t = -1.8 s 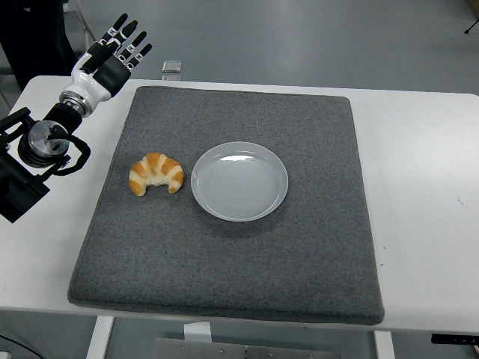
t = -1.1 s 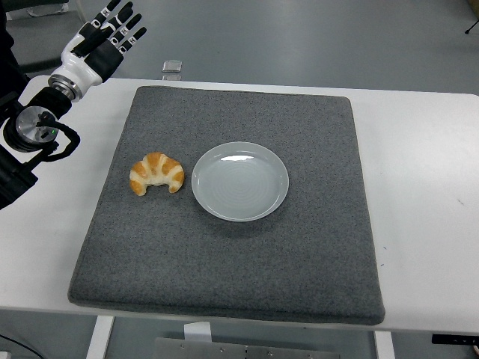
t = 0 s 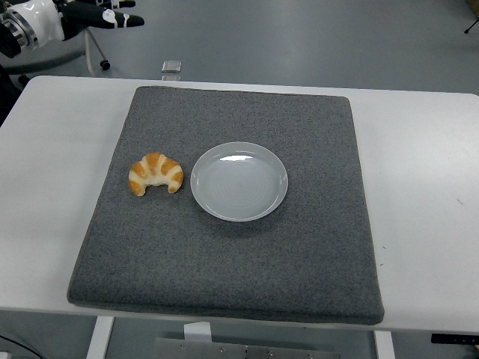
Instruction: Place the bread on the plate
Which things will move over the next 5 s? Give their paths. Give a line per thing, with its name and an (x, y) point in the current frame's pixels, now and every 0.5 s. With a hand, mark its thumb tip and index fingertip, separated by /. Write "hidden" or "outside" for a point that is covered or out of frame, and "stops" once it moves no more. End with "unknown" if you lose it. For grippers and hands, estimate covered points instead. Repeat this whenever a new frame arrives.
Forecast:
black and white robot hand: (143, 21)/(138, 0) (144, 118)/(170, 63) (124, 154)/(160, 104) (137, 176)/(176, 131) (148, 189)/(187, 147) (153, 190)/(189, 149) (157, 190)/(190, 151) (161, 189)/(191, 155) (164, 189)/(191, 162) (165, 186)/(188, 168) (166, 178)/(184, 167)

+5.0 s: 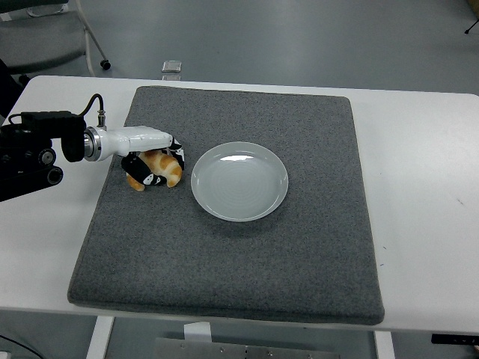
golden croissant: (155, 168) (165, 115) (175, 69) (196, 65) (244, 116) (244, 156) (233, 176) (233, 183) (231, 181) stops
black and white robot hand: (165, 180)/(183, 169) (176, 128)/(195, 116) (188, 84)/(209, 70) (209, 82)/(233, 69) (255, 132)/(279, 122) (254, 169)/(275, 162) (242, 188)/(262, 181) (242, 196)/(262, 189) (236, 198)/(270, 178) (238, 197)/(286, 156) (261, 133)/(287, 70)

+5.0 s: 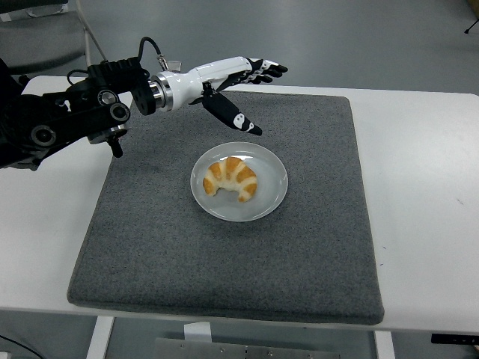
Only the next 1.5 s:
black and white robot hand: (261, 133)/(287, 70) (206, 56)/(199, 1) (144, 30)/(129, 2) (109, 28)/(94, 16)

